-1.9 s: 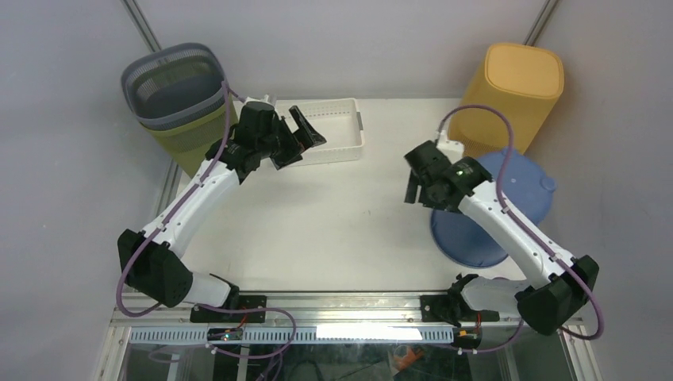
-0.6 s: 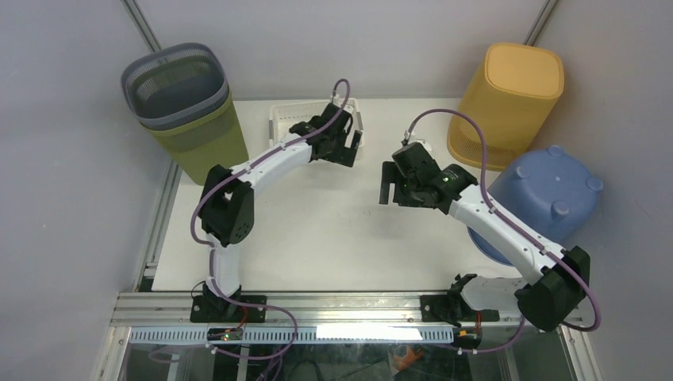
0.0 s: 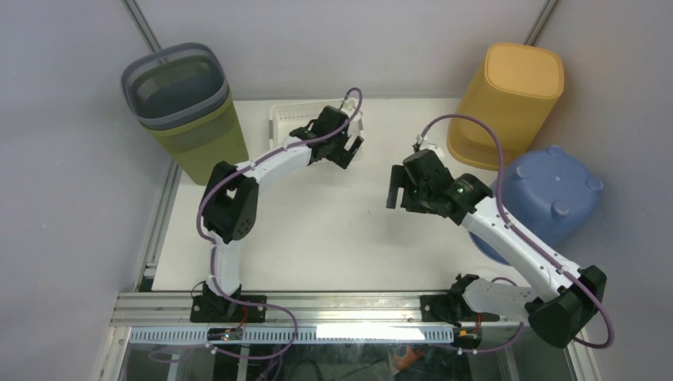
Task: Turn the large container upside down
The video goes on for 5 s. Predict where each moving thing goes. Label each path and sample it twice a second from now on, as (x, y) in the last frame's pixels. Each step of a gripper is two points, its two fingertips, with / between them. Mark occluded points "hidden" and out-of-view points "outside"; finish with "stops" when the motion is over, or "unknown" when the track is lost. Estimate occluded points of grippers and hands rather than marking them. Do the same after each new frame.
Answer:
white perforated basket: (317, 133) (319, 142) (329, 154) (365, 157) (394, 173) (389, 184) (375, 185) (370, 189) (369, 190) (378, 180) (386, 172)
robot's left gripper: (321, 143)/(345, 158) (314, 148)/(336, 161) (349, 173)/(352, 175) (378, 148)/(379, 148) (416, 164)/(417, 163) (384, 151)/(384, 150) (355, 164)/(356, 153) (326, 159)/(343, 148) (290, 153)/(317, 146) (281, 164)/(309, 157) (313, 175)/(340, 174)
robot's right gripper: (389, 201)/(417, 204) (388, 201)/(417, 205) (388, 201)/(417, 204) (409, 177)/(439, 185) (454, 157)/(490, 168) (449, 167)/(484, 175) (443, 169)/(478, 176) (410, 182)/(441, 186) (324, 236)/(351, 227) (360, 219)/(388, 220) (382, 196)/(411, 202)

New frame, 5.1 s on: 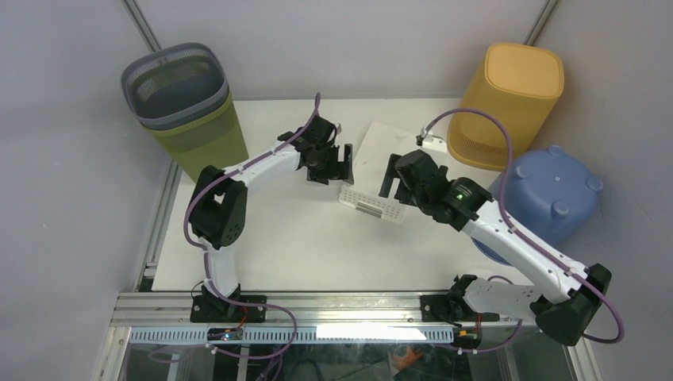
white perforated basket: (386, 172) (414, 166) (425, 160) (424, 156) (419, 135) stops
gray slotted bin: (183, 106) (183, 106) (183, 106) (183, 106) (183, 106) (183, 106) (183, 106) (182, 110) (204, 120) (268, 118) (285, 118)
olive green slotted bin: (191, 122) (191, 122) (191, 122) (191, 122) (191, 122) (191, 122) (191, 122) (191, 126) (214, 135) (278, 132) (294, 132)
robot's left gripper: (328, 182)/(352, 181) (380, 184)/(397, 182) (378, 180)/(398, 176) (325, 130)/(353, 126) (279, 117)/(314, 115) (234, 98)/(272, 93) (195, 75)/(232, 64) (222, 86)/(224, 85) (257, 92)/(258, 92) (311, 90)/(312, 90) (315, 92)/(316, 92)
robot's right gripper: (385, 184)/(415, 191) (412, 180)/(444, 189) (411, 195)/(443, 201) (404, 199)/(423, 202) (401, 158)/(419, 163) (379, 163)/(401, 166) (375, 174)/(399, 177) (380, 181)/(404, 184) (373, 170)/(397, 174) (345, 130)/(365, 137) (324, 108)/(339, 115)

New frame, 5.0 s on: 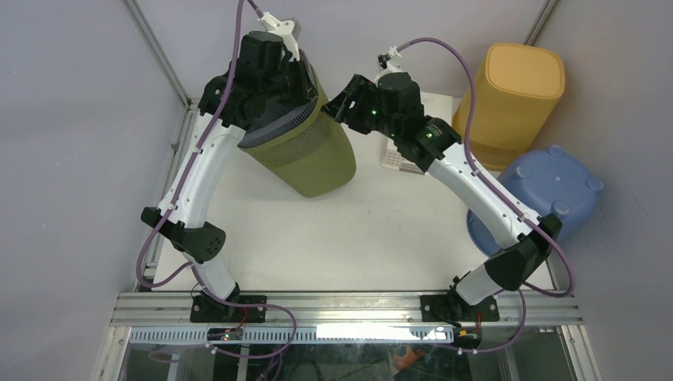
gray slotted bin: (285, 118) (285, 118) (280, 103) (259, 62) (248, 55) (296, 90) (352, 133) (359, 150) (388, 199) (388, 194) (397, 196)
olive green slotted bin: (294, 132) (294, 133) (294, 132) (284, 121) (272, 114) stops
robot's left gripper: (315, 93)/(317, 92) (317, 95)/(318, 95) (320, 89)/(322, 89) (301, 61)/(303, 61) (239, 31)/(241, 31) (272, 44)/(274, 45) (346, 99)/(347, 100) (363, 130)/(364, 131) (377, 166)/(378, 166) (353, 173)/(363, 175) (329, 144)/(361, 154)
robot's right gripper: (323, 108)/(338, 114) (316, 108)/(330, 115) (325, 120)/(337, 127) (326, 116)/(337, 125) (311, 103)/(321, 113) (384, 114)/(404, 128) (443, 140)/(472, 151) (447, 142)/(478, 153) (446, 143)/(478, 154) (439, 148)/(470, 158) (433, 151)/(464, 161)

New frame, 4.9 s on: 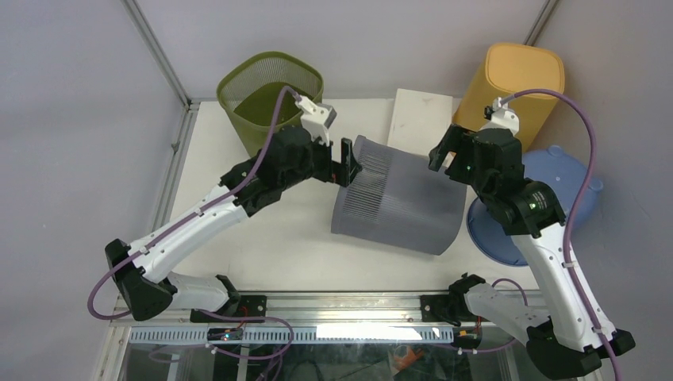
gray slotted bin: (397, 196) (397, 196) (397, 196) (392, 195) (386, 193) (381, 192) (378, 191) (377, 189) (376, 189) (378, 189) (382, 185)
olive green slotted bin: (271, 114) (268, 112) (240, 97) (232, 93) stops
robot's left gripper: (331, 156)/(361, 166) (314, 132)/(345, 135) (251, 116)/(281, 108) (310, 126)/(339, 129) (328, 160)/(355, 167) (330, 164)/(351, 169) (320, 162)/(336, 165) (324, 160)/(327, 161) stops
robot's right gripper: (433, 151)/(464, 161) (435, 153)/(465, 162) (438, 174)/(470, 184) (449, 193)/(482, 209) (428, 188)/(456, 203) (423, 184)/(448, 198) (420, 182)/(444, 196) (419, 181)/(442, 195) (422, 184)/(444, 200) (418, 188)/(440, 203) (423, 172)/(444, 187)

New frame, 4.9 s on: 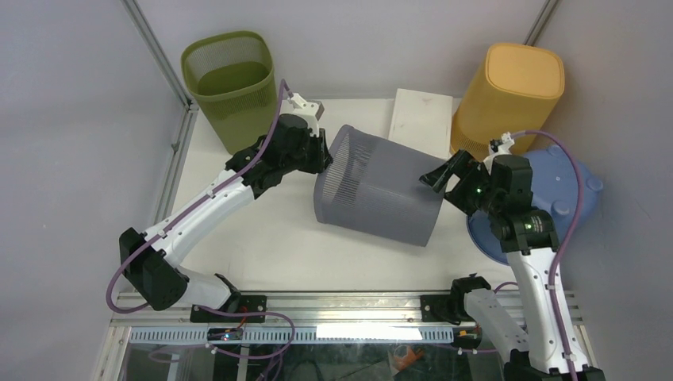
gray slotted bin: (379, 186) (406, 176) (384, 176) (396, 177) (441, 183) stops
olive green slotted bin: (232, 93) (232, 93) (232, 93) (232, 93) (232, 93) (232, 93) (232, 93) (232, 93) (232, 100) (278, 119) (287, 127)
robot's left gripper: (327, 159)/(332, 160) (333, 174)/(336, 175) (334, 187)/(338, 188) (340, 192)/(344, 193) (390, 198)/(396, 200) (314, 124)/(347, 131) (247, 62)/(283, 59) (256, 73)/(284, 72) (271, 77)/(273, 77) (297, 79)/(298, 79) (287, 99)/(288, 98)
robot's right gripper: (421, 177)/(443, 193) (416, 134)/(431, 144) (397, 133)/(411, 144) (418, 137)/(442, 147) (440, 143)/(470, 153) (440, 143)/(471, 153) (437, 143)/(467, 153) (434, 144)/(463, 153) (431, 147)/(460, 156) (414, 137)/(439, 145) (344, 132)/(369, 130)

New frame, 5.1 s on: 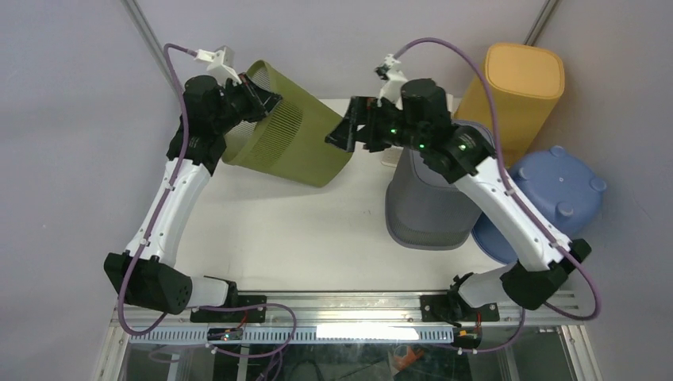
olive green slotted bin: (285, 127) (286, 132) (297, 139) (297, 139) (298, 138) (300, 140) (303, 148) (308, 162) (315, 161) stops
robot's left gripper: (278, 96)/(279, 96) (266, 128)/(267, 128) (264, 176)/(275, 170) (246, 149)/(268, 137) (263, 146)/(265, 144) (266, 158)/(267, 158) (285, 163)/(286, 163) (289, 173)/(289, 173) (280, 170)/(281, 170) (260, 158)/(276, 155) (260, 166)/(271, 162)
robot's right gripper: (327, 138)/(354, 135) (329, 139)/(361, 138) (329, 126)/(362, 125) (331, 109)/(363, 108) (332, 119)/(362, 117) (344, 125)/(375, 121) (341, 131)/(374, 126) (343, 121)/(376, 117) (343, 128)/(374, 125) (344, 118)/(374, 118) (341, 119)/(370, 119)

